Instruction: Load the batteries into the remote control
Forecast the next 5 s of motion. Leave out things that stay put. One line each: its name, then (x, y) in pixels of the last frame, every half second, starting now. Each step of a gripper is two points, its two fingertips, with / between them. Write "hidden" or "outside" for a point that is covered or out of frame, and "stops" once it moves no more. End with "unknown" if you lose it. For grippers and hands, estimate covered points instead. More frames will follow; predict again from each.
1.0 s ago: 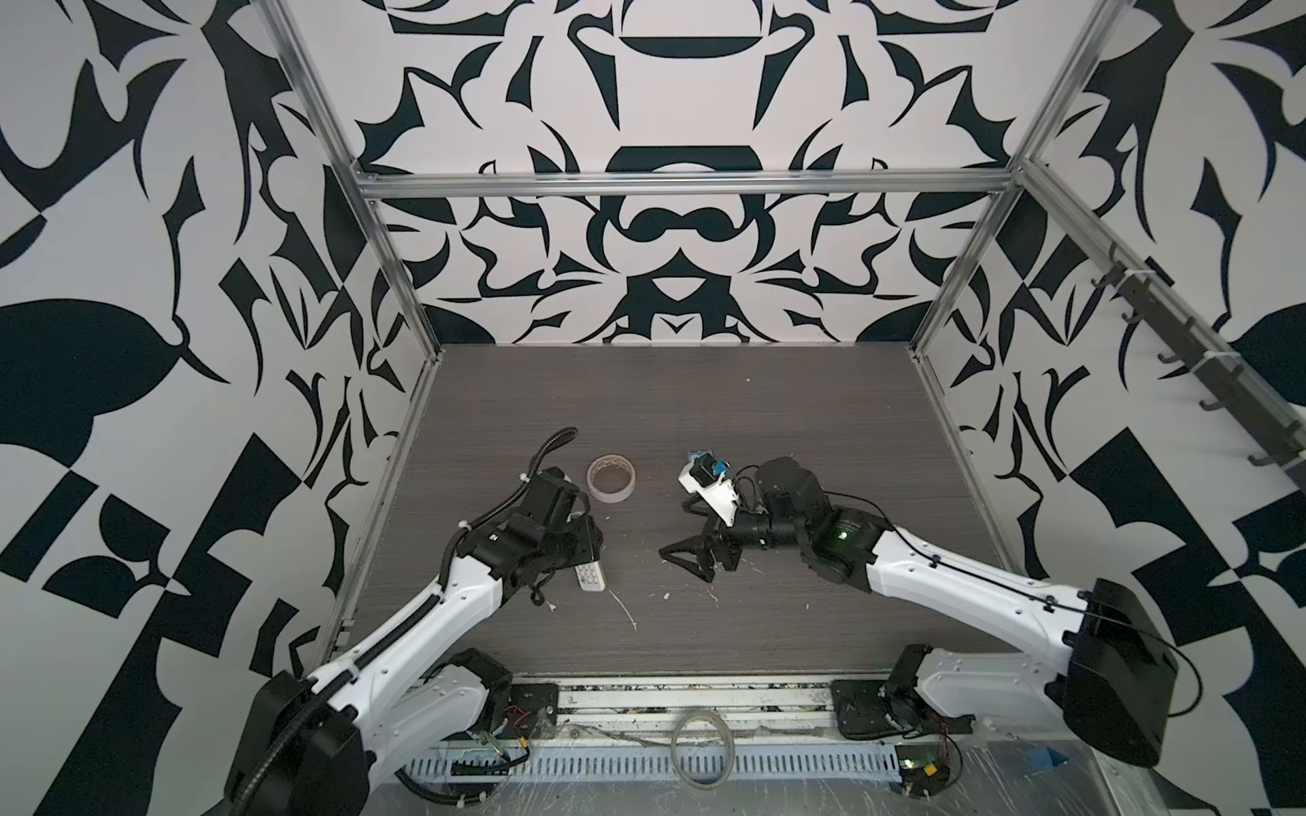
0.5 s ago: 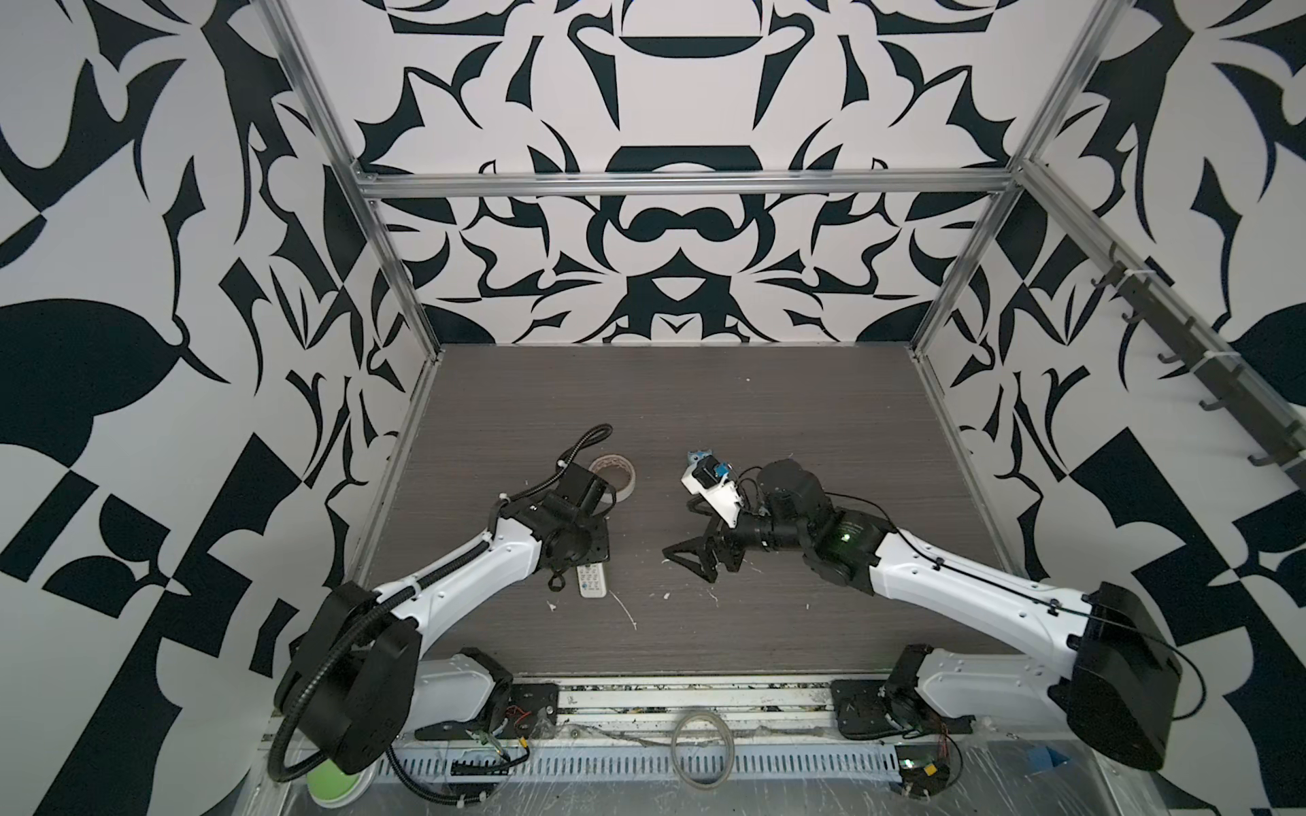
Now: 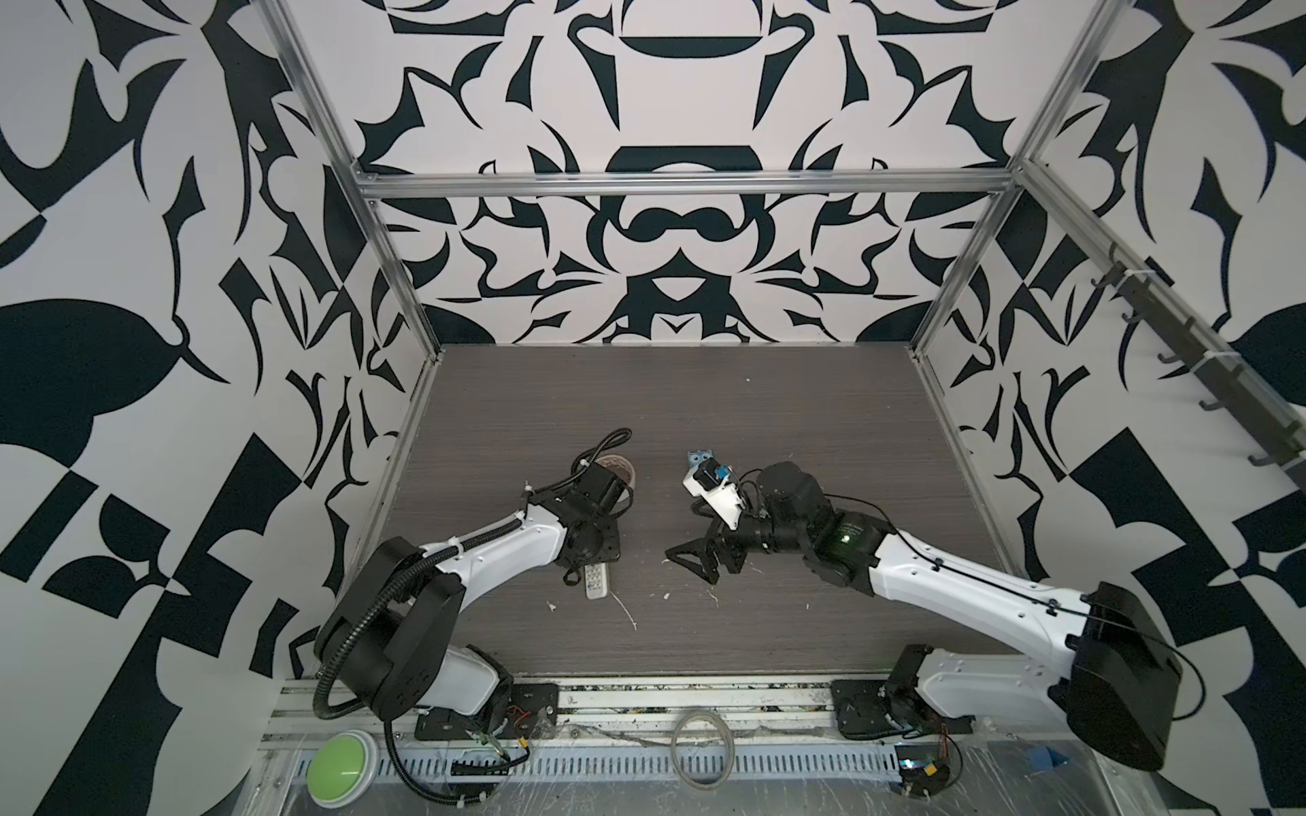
robot's left gripper: (586, 551)/(611, 548) (596, 552)/(608, 550) (593, 555)/(616, 552) (595, 547)/(622, 543) (598, 542)/(628, 537) (565, 521)/(617, 508) (514, 496)/(565, 476) (467, 487)/(520, 463) (455, 483)/(509, 468) (458, 470)/(511, 458) (458, 462)/(511, 449)
robot's right gripper: (668, 553)/(691, 510) (671, 552)/(696, 509) (672, 553)/(696, 511) (672, 553)/(697, 510) (674, 551)/(699, 508) (711, 515)/(750, 482) (782, 488)/(835, 478) (824, 472)/(883, 478) (822, 474)/(879, 474) stops

